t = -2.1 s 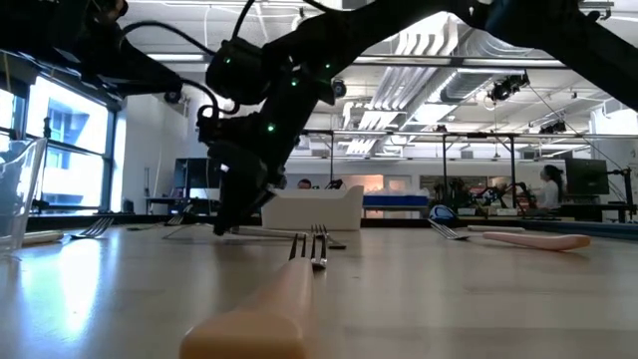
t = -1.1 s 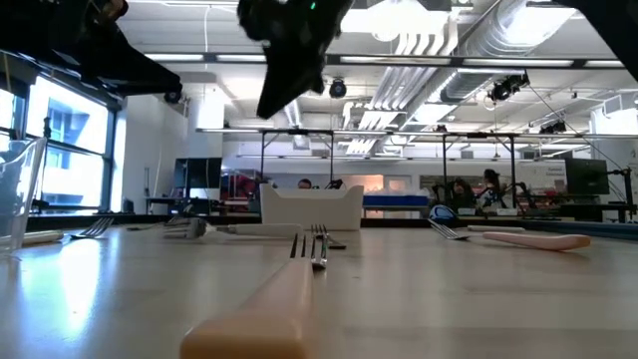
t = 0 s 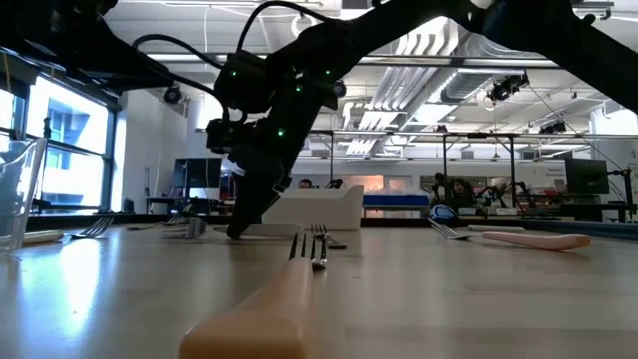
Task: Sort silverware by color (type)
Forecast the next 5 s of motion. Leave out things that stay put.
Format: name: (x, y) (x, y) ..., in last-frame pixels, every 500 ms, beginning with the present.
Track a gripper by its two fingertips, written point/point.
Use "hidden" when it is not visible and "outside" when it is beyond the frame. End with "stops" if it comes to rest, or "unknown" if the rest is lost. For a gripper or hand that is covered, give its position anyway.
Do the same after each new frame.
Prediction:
white-handled fork: (238, 230) (242, 191) (385, 90) hidden hidden hidden hidden hidden hidden hidden hidden
robot's left gripper: (174, 78)/(169, 72) (174, 79)/(169, 72) (175, 77)/(169, 70) (174, 78)/(169, 70) (174, 78)/(169, 70) (175, 88)/(170, 80) (176, 96)/(172, 90) (177, 89)/(170, 81) (176, 104)/(169, 97) (180, 118)/(174, 112) (183, 115)/(176, 109)
robot's right gripper: (234, 239)/(235, 239) (232, 194)/(233, 194) (372, 92)/(373, 92) outside outside outside outside (509, 41)/(509, 41) (291, 126)/(291, 126) (260, 126)/(260, 126) (322, 86)/(322, 86)

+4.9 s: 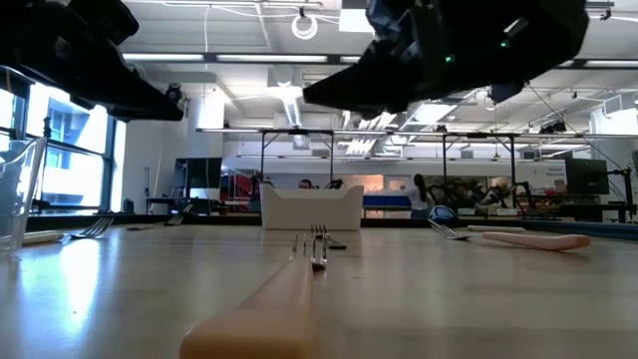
pink-handled fork: (516, 238) (516, 238) (516, 238) (517, 238) (519, 238) (463, 214) (393, 184) (323, 155) hidden hidden hidden
robot's left gripper: (183, 114)/(177, 108) (189, 121)/(185, 118) (184, 141)/(184, 141) (185, 141)/(184, 140) (184, 142)/(183, 141) (183, 143)/(182, 143) (186, 139)/(185, 138) (192, 129)/(191, 128) stops
robot's right gripper: (302, 96)/(302, 96) (386, 74)/(386, 74) (416, 124)/(417, 125) (476, 219)/(489, 218) (468, 246)/(476, 244) (450, 229)/(451, 229) (347, 137)/(348, 137) (300, 148)/(301, 148) (303, 197)/(304, 197) (299, 197)/(303, 196) (306, 144)/(307, 144)

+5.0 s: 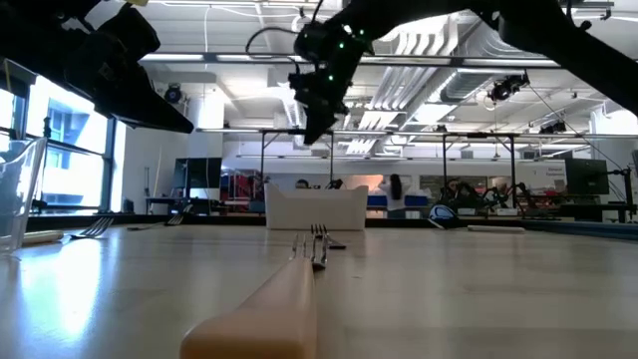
robot's left gripper: (194, 128)/(193, 128) (195, 130)/(194, 130) (199, 122)/(199, 122) (204, 134)/(204, 133) (205, 150)/(205, 150) (221, 161)/(220, 160) (224, 182)/(231, 183) (182, 197)/(194, 199) (153, 202)/(171, 204) (159, 215)/(175, 218) (160, 223)/(171, 226)
robot's right gripper: (306, 144)/(307, 144) (269, 160)/(270, 160) (309, 126)/(309, 126) (393, 114)/(393, 114) (422, 120)/(422, 120) (422, 124)/(422, 124) stops

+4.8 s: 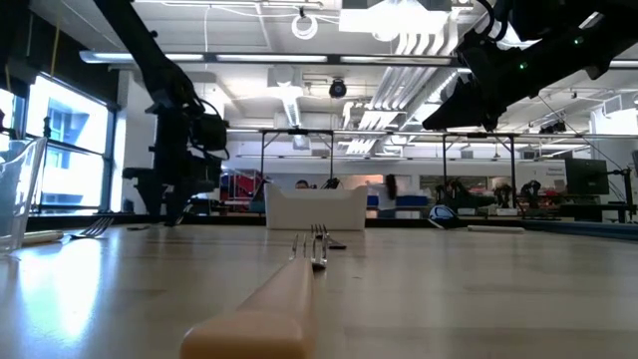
all-metal fork: (162, 222) (164, 223) (160, 223) (154, 197) (119, 151) (58, 106) (13, 75) (9, 114) hidden hidden hidden
clear plastic bin: (14, 194) (14, 194) (14, 194) (14, 194) (14, 194) (14, 194) (14, 194) (14, 194) (10, 189) (6, 182) (4, 178)
robot's left gripper: (156, 222)/(171, 226) (163, 225)/(167, 226) (160, 225)/(160, 225) (161, 203)/(162, 203) (138, 148)/(138, 148) (48, 114)/(48, 114) outside outside outside outside outside
robot's right gripper: (423, 127)/(423, 127) (423, 127)/(423, 127) (423, 127)/(423, 127) (424, 130)/(424, 130) (424, 130)/(424, 130) (425, 131)/(425, 131) (427, 134)/(427, 134) (430, 132)/(430, 132) (436, 123)/(436, 123) stops

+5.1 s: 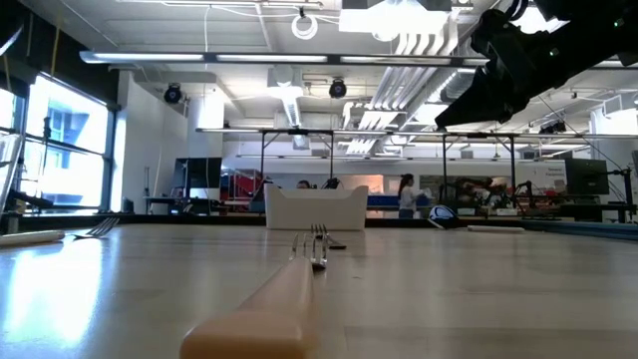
all-metal fork: hidden (2, 166) (2, 166) (2, 168) (3, 185) (3, 189) (15, 197) (18, 198) (18, 202) (22, 203) (25, 203)
clear plastic bin: (5, 179) (6, 182) (6, 182) (6, 182) (9, 184) (10, 184) (24, 198) (28, 201) (28, 201) (31, 202) (34, 202)
white-handled fork: (56, 234) (56, 234) (56, 234) (59, 234) (60, 234) (60, 234) (68, 234) stops
robot's left gripper: outside outside outside outside outside outside (40, 178)/(40, 178) outside outside outside (103, 79)/(103, 79)

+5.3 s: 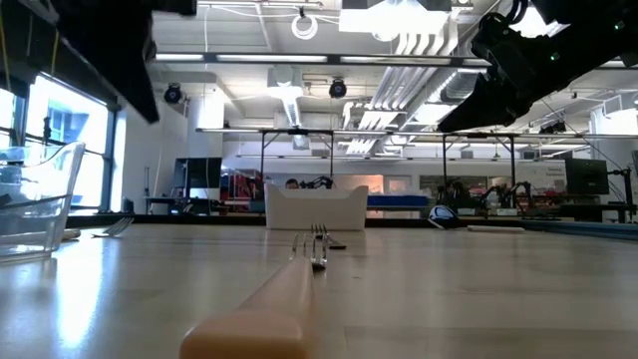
all-metal fork: (25, 203) (25, 203) (23, 203) (15, 201) stops
clear plastic bin: (34, 202) (34, 202) (32, 202) (25, 200) stops
robot's left gripper: (157, 121)/(157, 121) (81, 174)/(80, 174) (50, 165)/(49, 165) outside (89, 154)/(89, 153) (216, 117)/(216, 117) (261, 131)/(261, 131) (264, 125)/(264, 125) (264, 124)/(264, 124) (264, 124)/(264, 124) (264, 116)/(264, 116)
robot's right gripper: (439, 129)/(439, 129) (440, 131)/(440, 131) (444, 136)/(444, 136) (456, 153)/(456, 153) (462, 160)/(462, 160) (468, 186)/(472, 185) (458, 219)/(464, 217) (466, 230)/(470, 228) (468, 229)/(470, 228) (470, 232)/(470, 231) (453, 210)/(453, 210)

